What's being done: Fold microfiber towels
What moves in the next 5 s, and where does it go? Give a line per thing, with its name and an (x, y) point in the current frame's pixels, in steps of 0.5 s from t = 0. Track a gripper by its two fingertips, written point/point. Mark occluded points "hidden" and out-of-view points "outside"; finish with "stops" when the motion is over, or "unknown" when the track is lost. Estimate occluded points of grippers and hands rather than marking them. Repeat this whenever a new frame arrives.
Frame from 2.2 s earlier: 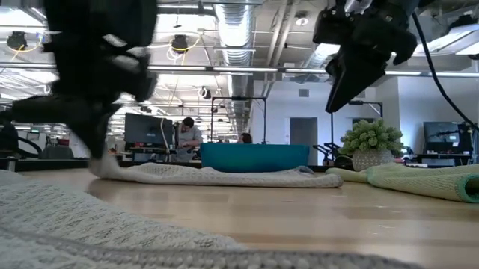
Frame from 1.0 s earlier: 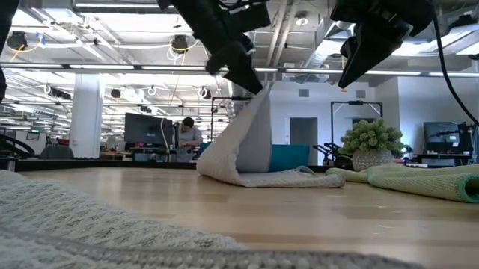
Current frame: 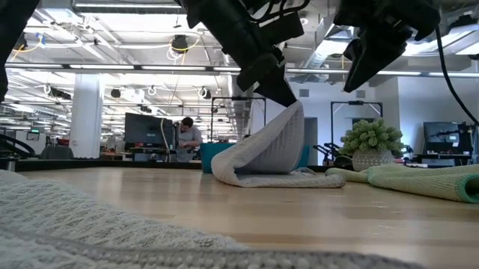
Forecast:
grey microfiber towel: (271, 155) (272, 164) (273, 172) (273, 174) (273, 174) (273, 174) (273, 174) (274, 169) (273, 163) (269, 161) (269, 161)
robot's left gripper: (299, 108)/(299, 109) (304, 110)/(304, 114) (252, 125)/(246, 128) (223, 133)/(214, 135) (223, 130)/(215, 134) (223, 130)/(215, 134) (223, 130)/(215, 134) (223, 133)/(214, 136) (240, 134)/(234, 141) (246, 163)/(242, 174) (247, 160)/(249, 172)
robot's right gripper: (352, 88)/(346, 91) (351, 88)/(346, 91) (356, 91)/(348, 93) (337, 137)/(325, 134) (324, 157)/(314, 154) (326, 180)/(306, 168) (325, 190)/(309, 178) (316, 182)/(315, 182) (303, 144)/(303, 144) (300, 143)/(299, 143) (298, 142)/(297, 142)

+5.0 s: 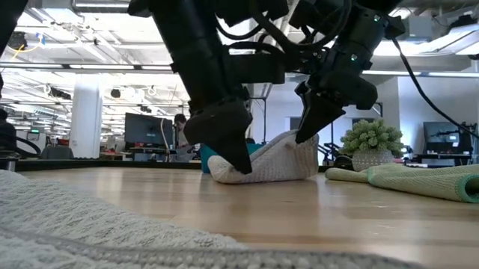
grey microfiber towel: (269, 161) (269, 154) (269, 148) (264, 127) (259, 124) (256, 126) (253, 131) (251, 136) (254, 134) (262, 128) (278, 118)
robot's left gripper: (247, 160)/(249, 172) (237, 171)/(238, 184) (230, 151)/(230, 152) (231, 77)/(232, 77) (223, 85)/(223, 85) (222, 93)/(222, 93) (218, 107)/(218, 107) (222, 112)/(222, 112) (228, 111)/(229, 111) (235, 100)/(235, 100) (265, 84)/(265, 84)
robot's right gripper: (298, 142)/(297, 142) (297, 141)/(297, 141) (298, 126)/(298, 126) (299, 90)/(298, 90) (286, 91)/(286, 91) (280, 104)/(280, 104) (272, 118)/(272, 118) (275, 121)/(275, 121) (277, 115)/(278, 115) (282, 97)/(282, 97) (285, 85)/(285, 85)

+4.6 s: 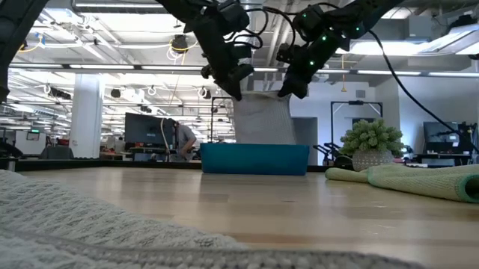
grey microfiber towel: (263, 127) (281, 116) (297, 118) (306, 118) (301, 121) (280, 129) (259, 137) (252, 139) (249, 140) hidden hidden
robot's left gripper: (237, 100)/(237, 100) (269, 81)/(269, 81) (302, 80)/(302, 80) (314, 69)/(314, 69) (305, 90)/(305, 90) (269, 121)/(269, 121) (237, 134)/(237, 134) (224, 138)/(224, 138) (220, 140)/(224, 142) (217, 138)/(227, 142) (264, 133)/(268, 134)
robot's right gripper: (281, 96)/(281, 96) (286, 82)/(286, 82) (301, 82)/(301, 82) (306, 80)/(306, 80) (305, 84)/(305, 84) (290, 104)/(289, 103) (273, 118)/(273, 118) (265, 122)/(265, 122) (261, 119)/(260, 117) (260, 119)/(257, 114) (283, 89)/(283, 85)

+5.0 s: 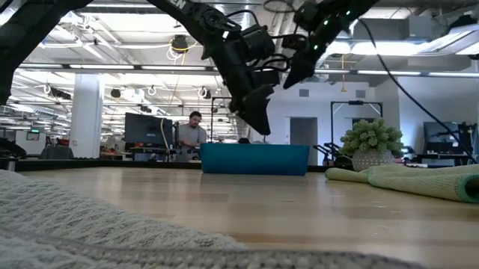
robot's left gripper: (264, 133)/(268, 134) (272, 142)/(275, 142) (256, 154)/(260, 155) (237, 152)/(243, 155) (223, 122)/(229, 125) (188, 71)/(194, 71) (102, 92)/(98, 85) outside outside outside outside
robot's right gripper: (283, 89)/(283, 85) (286, 60)/(288, 58) (286, 56)/(287, 55) (286, 56)/(287, 55) (287, 57)/(288, 56) (314, 43)/(309, 46) (324, 34)/(309, 42) (338, 7)/(314, 25) (321, 6)/(298, 25) (320, 16)/(298, 33) (320, 16)/(299, 33)

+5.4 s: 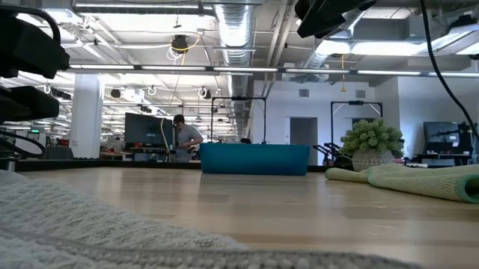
grey microfiber towel: (97, 234) (93, 230) (89, 225) (107, 198) (134, 156) (128, 148) (127, 143) (127, 138) (131, 131) (138, 123) (142, 122)
robot's left gripper: outside outside outside (67, 16)/(67, 16) outside outside outside outside outside outside outside
robot's right gripper: (322, 16)/(300, 34) (322, 17)/(301, 34) (323, 17)/(301, 35) outside outside/(155, 4) (134, 2)/(142, 18) (138, 7)/(145, 24) (166, 66)/(168, 76) (198, 95)/(194, 104) (239, 118)/(228, 125) (240, 122)/(239, 122)

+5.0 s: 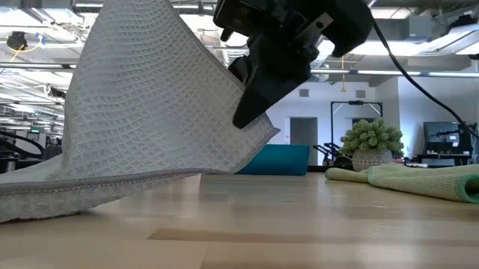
grey microfiber towel: (142, 122) (142, 116) (214, 98) (245, 91) (249, 91) (241, 97) (238, 106) (238, 138) (243, 155) (251, 162) (255, 174)
robot's left gripper: outside outside outside outside outside (89, 8)/(89, 8) outside (96, 68)/(96, 68) (128, 120)/(128, 120) (146, 136)/(146, 136) (146, 137)/(147, 140)
robot's right gripper: (240, 122)/(239, 122) (265, 64)/(264, 64) (292, 0)/(292, 0) outside (329, 17)/(329, 17) (391, 30)/(389, 31) (476, 58)/(473, 59) (377, 105)/(376, 105) (343, 142)/(343, 142) (332, 146)/(332, 145) (327, 150)/(325, 148)

